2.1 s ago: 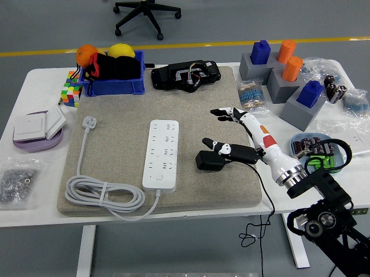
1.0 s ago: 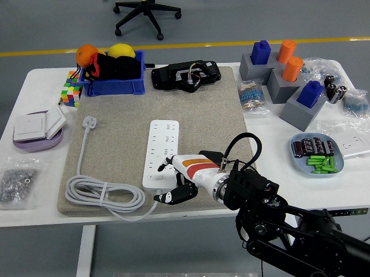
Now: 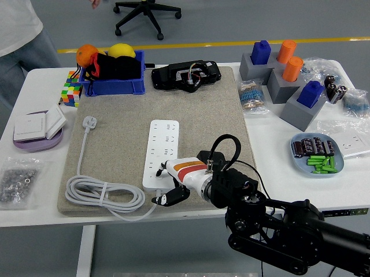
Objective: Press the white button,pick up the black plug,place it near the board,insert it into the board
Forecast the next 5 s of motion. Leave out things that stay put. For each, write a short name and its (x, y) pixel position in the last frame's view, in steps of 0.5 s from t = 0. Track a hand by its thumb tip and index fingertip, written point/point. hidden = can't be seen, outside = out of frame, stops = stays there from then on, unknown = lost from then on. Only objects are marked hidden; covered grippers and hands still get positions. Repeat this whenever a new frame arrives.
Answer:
white and black robot hand: (152, 200)/(157, 175) (154, 200)/(159, 176) (153, 182)/(158, 158) (150, 152)/(157, 126) (179, 162)/(184, 122) (195, 166)/(202, 119) (205, 171)/(205, 139) (205, 172)/(207, 148) (205, 173)/(208, 153) stops
human hand with wristwatch on the right: (90, 1)/(94, 8) (124, 73)/(152, 78) (142, 124)/(179, 124) (147, 134)/(180, 128) (147, 135)/(182, 132) (147, 129)/(182, 128) stops
human hand on the left: outside outside outside (17, 41)/(16, 46) (17, 39)/(15, 44) (16, 42)/(14, 47) (12, 38)/(9, 43) (11, 39)/(9, 44) (10, 40)/(8, 45) (11, 40)/(9, 45) (12, 40)/(11, 46)

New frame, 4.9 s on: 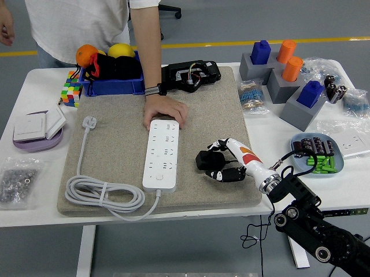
black plug adapter: (210, 161) (210, 161) (210, 161) (206, 159) (184, 154) (171, 157) (171, 159) (172, 160) (172, 159) stops
white and black robot hand: (206, 173)/(208, 153) (205, 171)/(205, 155) (204, 169)/(203, 156) (200, 167)/(199, 153) (179, 164)/(177, 148) (166, 168)/(163, 151) (165, 169)/(162, 152) (166, 170)/(163, 153) (167, 169)/(164, 152) stops
human hand on the left: (12, 40)/(10, 46) (13, 41)/(11, 46) (14, 43)/(13, 48) (16, 53)/(15, 58) (17, 86)/(15, 92) stops

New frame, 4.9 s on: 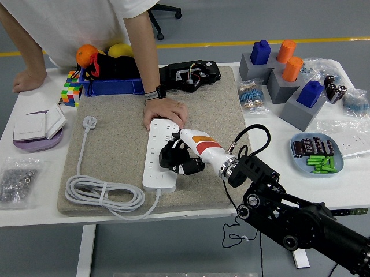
white and black robot hand: (169, 167)/(166, 151) (169, 168)/(165, 152) (167, 169)/(164, 153) (168, 170)/(165, 154) (168, 172)/(166, 155) (168, 173)/(166, 155) (162, 175)/(151, 140) (154, 162)/(146, 121) (203, 119)/(217, 75) (278, 96)/(299, 63) (314, 93)/(341, 65)
human hand with wristwatch on the right: (149, 130)/(182, 130) (149, 130)/(182, 130) (149, 130)/(182, 130) (149, 130)/(182, 130) (149, 130)/(183, 130) (149, 130)/(183, 130) (146, 132)/(180, 130) (140, 69)/(164, 65) (39, 5)/(51, 8) outside outside
human hand on the left: (14, 85)/(13, 92) (14, 85)/(13, 92) (14, 85)/(13, 92) (14, 85)/(13, 92) (15, 85)/(14, 92) (15, 85)/(14, 92) (15, 86)/(14, 92) (7, 61)/(2, 68) outside outside outside

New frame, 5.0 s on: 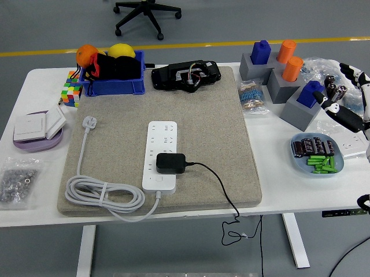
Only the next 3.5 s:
white and black robot hand: (314, 93)/(341, 65) (334, 87)/(364, 59) (353, 85)/(369, 59) (360, 86)/(369, 60) (358, 88)/(369, 62) (354, 88)/(369, 61) (344, 91)/(369, 62) (341, 88)/(369, 60)

